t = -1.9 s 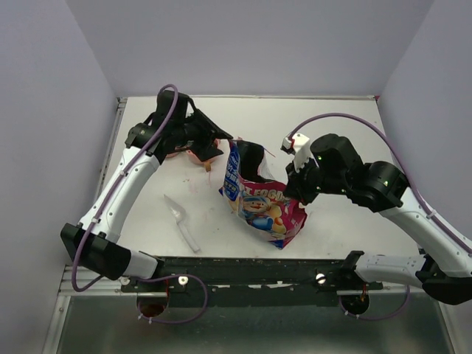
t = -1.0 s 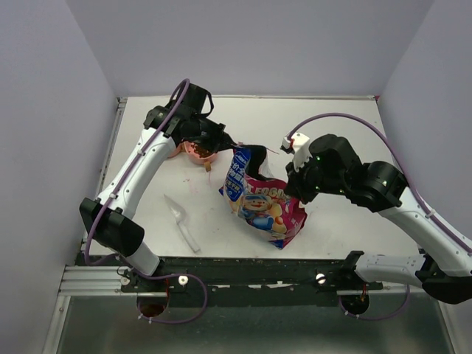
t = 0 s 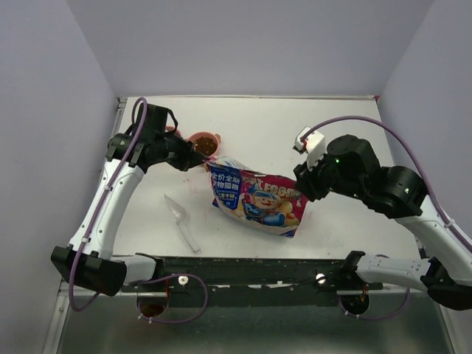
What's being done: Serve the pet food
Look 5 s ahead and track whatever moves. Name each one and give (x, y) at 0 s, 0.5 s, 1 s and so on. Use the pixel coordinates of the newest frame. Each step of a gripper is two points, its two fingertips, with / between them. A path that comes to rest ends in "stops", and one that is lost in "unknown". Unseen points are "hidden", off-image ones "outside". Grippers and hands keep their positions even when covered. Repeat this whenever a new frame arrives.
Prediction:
robot's left gripper: (208, 158)/(208, 158) (208, 158)/(208, 158) (208, 158)/(208, 158) (208, 158)/(208, 158) (208, 157)/(208, 157) (208, 157)/(208, 157) (209, 157)/(209, 157) (210, 157)/(210, 157) (210, 157)/(210, 157) (199, 137)/(207, 131) (227, 147)/(233, 164)
robot's right gripper: (293, 185)/(302, 175) (238, 183)/(254, 159) (238, 177)/(246, 164) (240, 175)/(242, 171) (243, 170)/(243, 170) (247, 173)/(251, 167) (252, 173)/(252, 173) (263, 175)/(266, 171) (266, 174)/(266, 174) (265, 175)/(265, 175) (265, 182)/(265, 182)

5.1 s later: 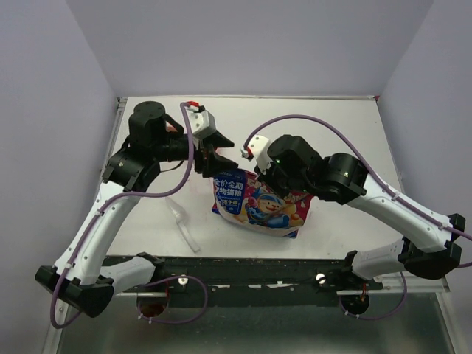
robot's left gripper: (235, 147)/(239, 166) (242, 167)/(243, 184) (251, 176)/(251, 182) (252, 176)/(252, 176) stops
robot's right gripper: (266, 182)/(266, 182) (265, 182)/(265, 182) (265, 183)/(265, 183) (264, 184)/(266, 181) (263, 178)/(264, 176) (263, 178)/(263, 178) (265, 176)/(266, 174) (268, 176)/(268, 176) (274, 177)/(274, 177) (283, 178)/(283, 178) (288, 179)/(290, 178)

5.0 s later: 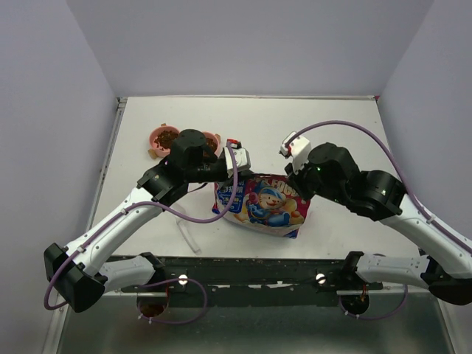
robot's left gripper: (254, 175)/(254, 175) (254, 175)/(254, 175) (250, 169)/(252, 175) (219, 150)/(232, 160) (206, 177)/(217, 158) (215, 179)/(219, 159) (220, 170)/(222, 159) (221, 165)/(221, 165) (217, 169)/(217, 169) (218, 166)/(218, 166) (219, 168)/(222, 157)
robot's right gripper: (289, 180)/(291, 178) (295, 181)/(298, 178) (307, 183)/(308, 181) (280, 184)/(293, 169) (249, 184)/(258, 167) (240, 173)/(245, 163) (239, 174)/(239, 174) (239, 176)/(240, 174) (239, 177)/(244, 166) (245, 174)/(246, 172) (255, 173)/(255, 173)

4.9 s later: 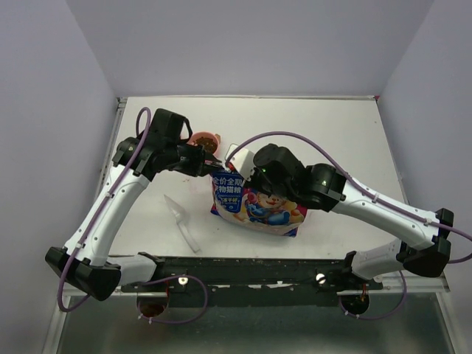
robot's left gripper: (219, 167)/(220, 162) (233, 168)/(234, 164) (232, 167)/(232, 167) (232, 169)/(233, 167) (250, 173)/(252, 167) (249, 172)/(249, 172) (246, 167)/(246, 167) (239, 167)/(241, 161) (224, 161)/(226, 155) (222, 158)/(223, 157) (221, 158)/(221, 158)
robot's right gripper: (254, 173)/(254, 173) (255, 172)/(255, 172) (266, 174)/(272, 162) (261, 176)/(266, 167) (262, 174)/(262, 174) (262, 179)/(276, 160) (269, 170)/(269, 170) (265, 175)/(265, 175) (264, 177)/(264, 177) (241, 174)/(246, 163) (237, 168)/(240, 160)

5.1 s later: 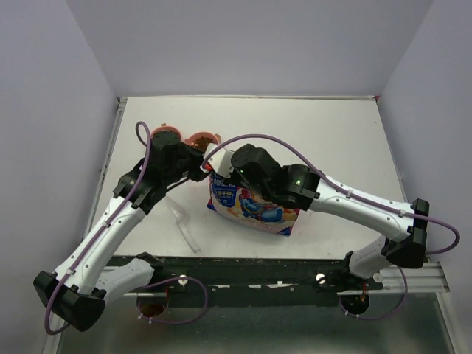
robot's left gripper: (221, 158)/(221, 157) (217, 157)/(218, 153) (217, 155)/(217, 155) (217, 156)/(217, 156) (217, 156)/(217, 156) (217, 156)/(217, 156) (218, 159)/(223, 146) (240, 165)/(244, 152) (234, 171)/(238, 157) (242, 170)/(242, 170) (235, 168)/(235, 168)
robot's right gripper: (236, 167)/(239, 160) (237, 165)/(237, 165) (239, 167)/(240, 163) (248, 168)/(248, 168) (250, 167)/(251, 165) (257, 171)/(259, 166) (257, 172)/(257, 172) (257, 172)/(257, 172) (257, 174)/(257, 174) (250, 174)/(256, 165) (243, 171)/(243, 171)

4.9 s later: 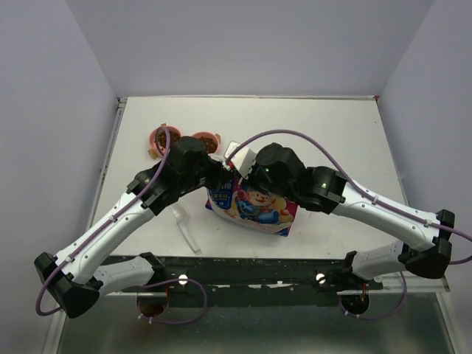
robot's left gripper: (238, 169)/(238, 169) (218, 176)/(223, 159) (227, 175)/(230, 164) (226, 174)/(226, 174) (226, 173)/(226, 173) (217, 177)/(220, 161) (216, 166)/(216, 166) (210, 170)/(215, 155) (204, 166)/(209, 151) (161, 124)/(172, 118) (86, 110)/(107, 111)
robot's right gripper: (245, 172)/(247, 169) (240, 176)/(240, 176) (239, 179)/(239, 179) (232, 188)/(238, 178) (230, 174)/(230, 174) (228, 177)/(228, 177) (227, 181)/(232, 172) (240, 180)/(255, 162) (250, 174)/(269, 157) (322, 107)/(360, 109) (365, 82)/(411, 93)

